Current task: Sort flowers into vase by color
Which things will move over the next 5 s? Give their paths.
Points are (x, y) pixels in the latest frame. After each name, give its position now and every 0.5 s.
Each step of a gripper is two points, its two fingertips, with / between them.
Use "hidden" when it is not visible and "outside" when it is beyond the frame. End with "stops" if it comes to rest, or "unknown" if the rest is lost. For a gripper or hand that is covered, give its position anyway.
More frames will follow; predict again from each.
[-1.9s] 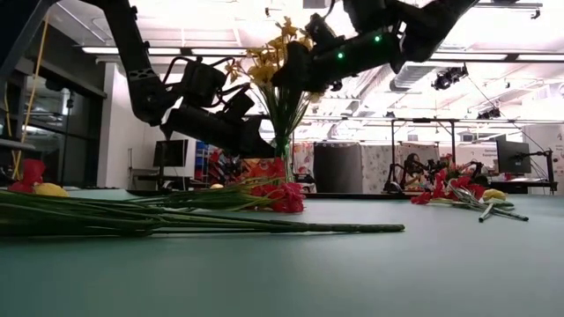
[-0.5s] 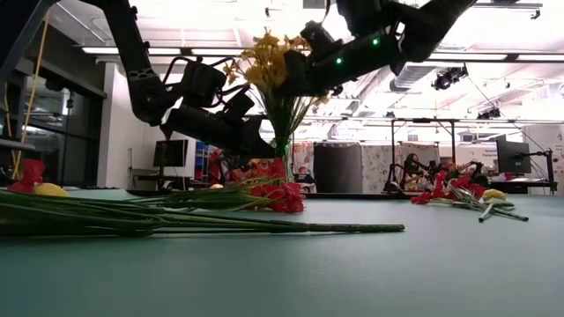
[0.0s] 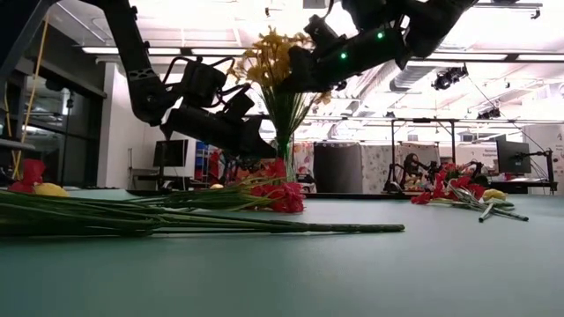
red flower bunch: (236, 195) (236, 195) (236, 195) (236, 195) (236, 195) (236, 195) (239, 196) (244, 197) (242, 126) (241, 35) hidden
robot's left gripper: (277, 151)/(277, 151) (276, 153)/(276, 153) (259, 148)/(259, 148) (226, 129)/(226, 129) (144, 139)/(144, 139) (160, 148)/(160, 147) (146, 189)/(139, 191) (155, 205)/(148, 209) (159, 175)/(159, 175) outside outside
robot's right gripper: (278, 90)/(282, 90) (293, 72)/(309, 76) (322, 39)/(337, 49) (344, 65)/(354, 76) (326, 94)/(328, 106) (300, 134)/(311, 137) (284, 114)/(297, 119) (284, 113)/(297, 120) (284, 113)/(297, 119) (284, 112)/(297, 119) (280, 107)/(294, 116)

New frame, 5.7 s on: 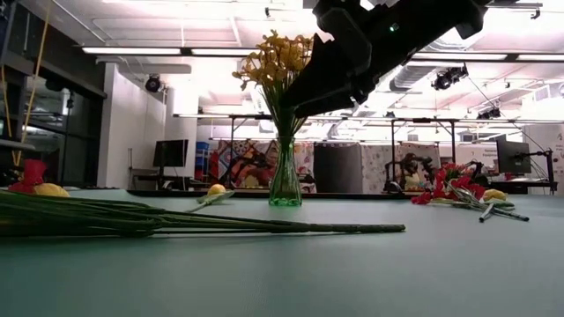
robot's right gripper: (280, 106)/(294, 116) (280, 106)/(294, 116) (280, 106)/(294, 116) (279, 105)/(294, 115) (279, 105)/(294, 115) (275, 98)/(291, 110) (276, 99)/(291, 111) (275, 99)/(291, 111) (275, 97)/(290, 110) (242, 61)/(243, 104) (148, 205)/(170, 192)

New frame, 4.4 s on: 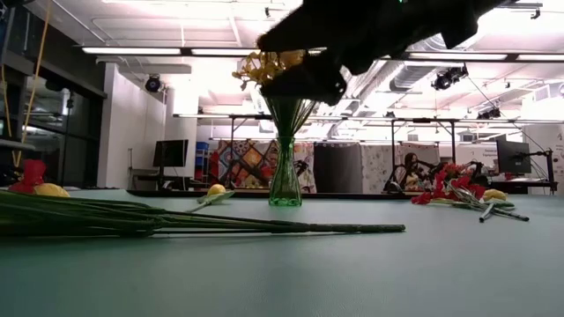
red flower bunch: (110, 215) (110, 215) (110, 215) (110, 215) (113, 214) (130, 206) (164, 183) (214, 114) (287, 139) (360, 47) (307, 19)
robot's right gripper: (258, 51)/(259, 93) (164, 201)/(182, 192) (125, 193)/(149, 192) (138, 201)/(159, 198) (140, 260)/(161, 246) (195, 222)/(195, 222) (274, 183)/(274, 183) (311, 75)/(311, 75) (382, 145)/(381, 145) outside outside

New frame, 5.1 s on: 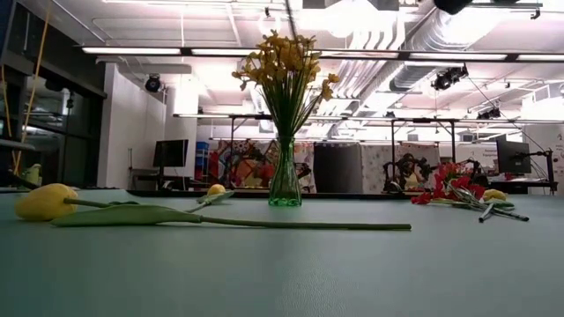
red flower bunch: (291, 19) (280, 22) (268, 24) (267, 27) (267, 29) (227, 16) hidden (124, 19) hidden hidden hidden

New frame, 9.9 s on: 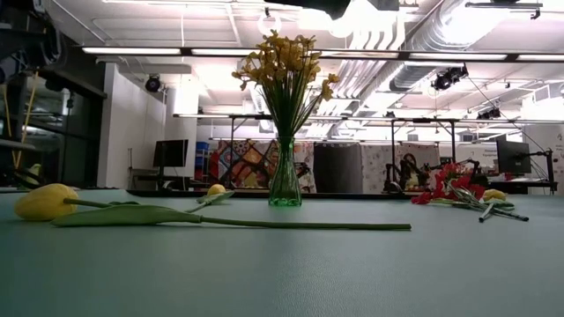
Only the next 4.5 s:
red flower bunch: (458, 194) (458, 194) (458, 194) (458, 194) (458, 194) (458, 194) (458, 195) (458, 195) (458, 190) (440, 134)
robot's left gripper: outside outside outside (241, 65)/(245, 58) (265, 106)/(267, 98) (260, 112)/(261, 100) (255, 102)/(257, 95) stops
robot's right gripper: outside (283, 56)/(300, 65) (302, 88)/(320, 90) (366, 148)/(385, 139) (442, 169)/(471, 164) (452, 190)/(482, 185) (444, 199)/(474, 196) (448, 211)/(478, 206) (458, 211)/(460, 210) (422, 142)/(422, 142)

